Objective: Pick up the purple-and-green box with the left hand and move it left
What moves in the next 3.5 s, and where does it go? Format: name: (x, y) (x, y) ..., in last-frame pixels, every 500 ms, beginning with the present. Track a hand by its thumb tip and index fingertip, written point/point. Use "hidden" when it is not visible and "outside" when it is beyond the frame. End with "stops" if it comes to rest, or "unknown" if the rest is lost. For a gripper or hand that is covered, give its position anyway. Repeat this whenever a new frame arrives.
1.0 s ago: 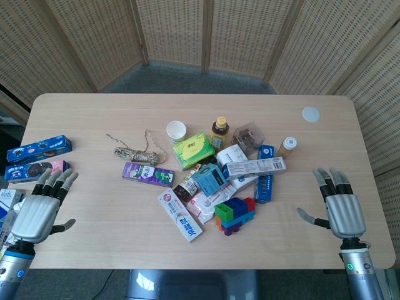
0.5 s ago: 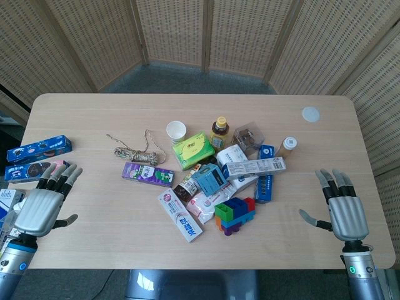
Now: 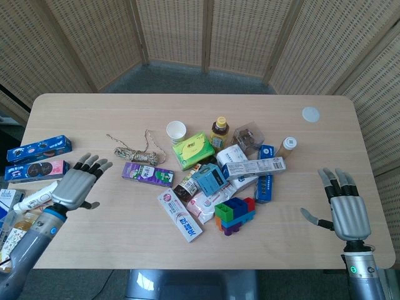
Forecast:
purple-and-green box: (148, 174) (148, 174) (148, 174) (147, 175) (143, 178) (140, 169) (111, 154) (97, 146)
left robot hand: (99, 204)/(111, 164) (136, 192)/(151, 159) (150, 190)/(161, 160) (152, 190)/(162, 165) (150, 189)/(159, 167) (148, 179)/(154, 156) (121, 166)/(118, 137) (109, 157)/(106, 129)
right robot hand: (301, 209)/(319, 170) (312, 209)/(333, 171) (317, 210)/(339, 172) (319, 210)/(342, 172) (318, 209)/(341, 171) (315, 208)/(338, 169) (311, 208)/(331, 169) (314, 212)/(334, 173)

